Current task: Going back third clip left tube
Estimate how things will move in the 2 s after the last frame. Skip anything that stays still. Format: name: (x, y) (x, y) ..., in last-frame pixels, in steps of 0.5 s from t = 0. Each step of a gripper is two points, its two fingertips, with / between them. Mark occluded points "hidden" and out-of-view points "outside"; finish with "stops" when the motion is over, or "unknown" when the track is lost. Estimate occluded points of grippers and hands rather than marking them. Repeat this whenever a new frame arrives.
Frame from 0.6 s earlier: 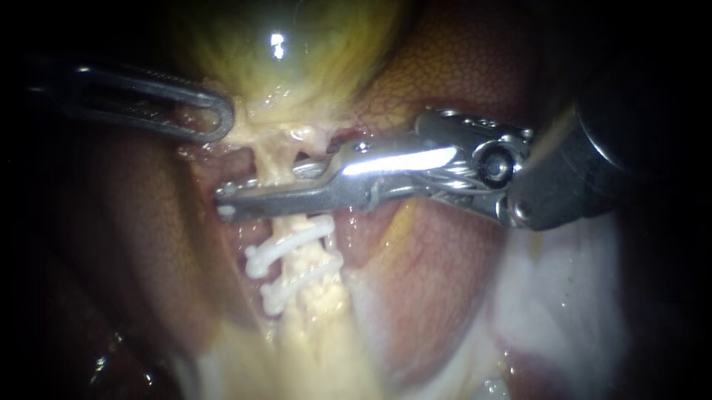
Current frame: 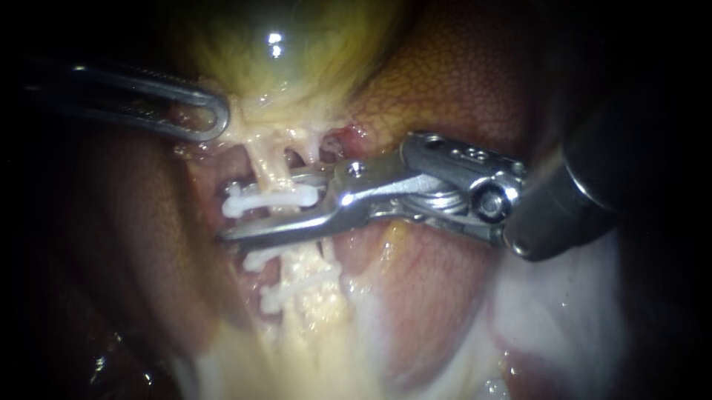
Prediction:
white surgical clip: (270, 200) (258, 202) (259, 201) (263, 204) (290, 217)
green gallbladder: (283, 52) (281, 51) (281, 51) (282, 52) (297, 60)
left gripper: (228, 114)/(224, 122) (225, 114)/(220, 122) (222, 114)/(218, 122) (227, 118)/(223, 126) (270, 138)/(265, 145)
right gripper: (220, 238)/(227, 187) (284, 262)/(284, 184) (383, 286)/(373, 194) (423, 285)/(415, 193) (440, 286)/(433, 198)

